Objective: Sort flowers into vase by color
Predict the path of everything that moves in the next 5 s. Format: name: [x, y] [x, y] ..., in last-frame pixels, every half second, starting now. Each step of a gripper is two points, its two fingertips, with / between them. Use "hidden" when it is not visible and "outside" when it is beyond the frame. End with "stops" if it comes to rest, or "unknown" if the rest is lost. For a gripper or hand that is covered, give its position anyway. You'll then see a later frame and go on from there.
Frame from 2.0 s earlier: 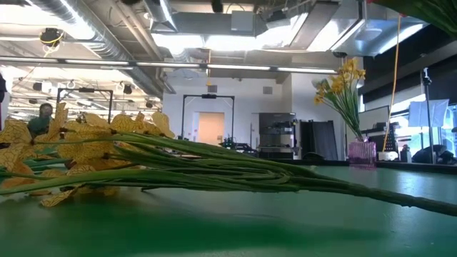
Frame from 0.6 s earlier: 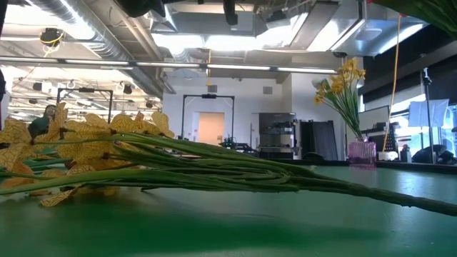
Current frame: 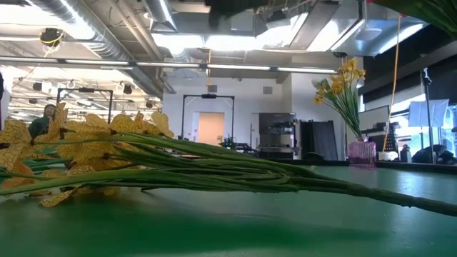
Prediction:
white tulip with green stem: hidden [358, 4] [361, 25] [360, 50] [356, 70] [351, 90] [343, 99] [334, 103] stops
robot's left gripper: outside [244, 19]/[252, 12] [211, 14]/[218, 4] [200, 22]/[206, 12] [199, 37]/[205, 28] [200, 41]/[206, 32] [198, 48]/[205, 40] [198, 49]/[204, 40] [192, 67]/[197, 55] [150, 101]/[159, 95] [87, 99]/[94, 97]
robot's right gripper: outside [355, 17]/[355, 17] [364, 46]/[364, 46] [362, 75]/[362, 75] [358, 93]/[358, 93] [357, 116]/[357, 116] [354, 101]/[364, 102] [359, 53]/[371, 61] outside outside outside/[345, 2]

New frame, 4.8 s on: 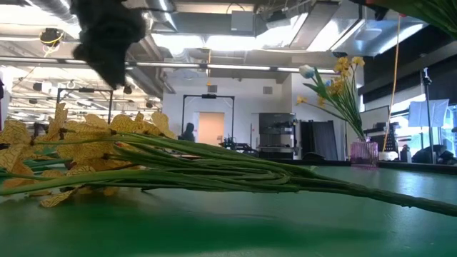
robot's left gripper: [117, 89]/[124, 86] [60, 120]/[69, 120] [41, 152]/[55, 156] [41, 164]/[50, 166] [110, 135]/[110, 135] outside outside outside outside outside outside
robot's right gripper: outside outside/[346, 1] outside/[346, 0] outside outside/[346, 0] outside outside outside outside outside outside

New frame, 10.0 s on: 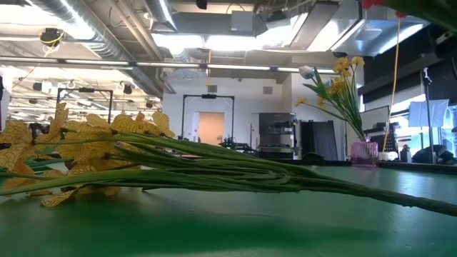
red flower with green stem: [407, 4] [409, 6] [411, 8] [413, 10] stops
robot's left gripper: outside outside outside outside outside outside [249, 1]/outside [204, 69]/[213, 57] [156, 78]/[165, 67] [85, 82]/[94, 72] [11, 87]/[16, 78]

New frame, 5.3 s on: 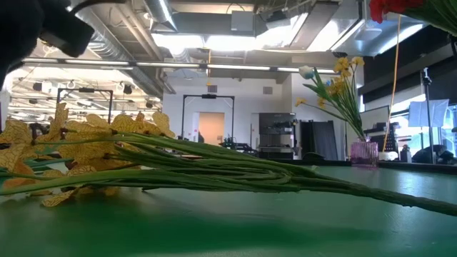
robot's left gripper: outside outside outside outside [129, 90]/[129, 90] outside outside outside outside outside outside

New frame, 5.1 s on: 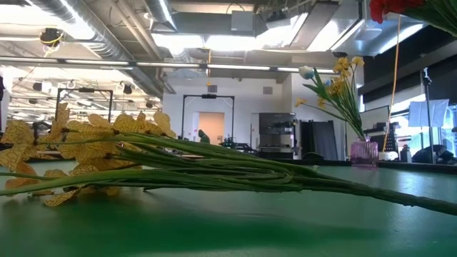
robot's left gripper: outside outside outside outside [287, 4]/outside [285, 8]/outside [284, 12]/outside stops

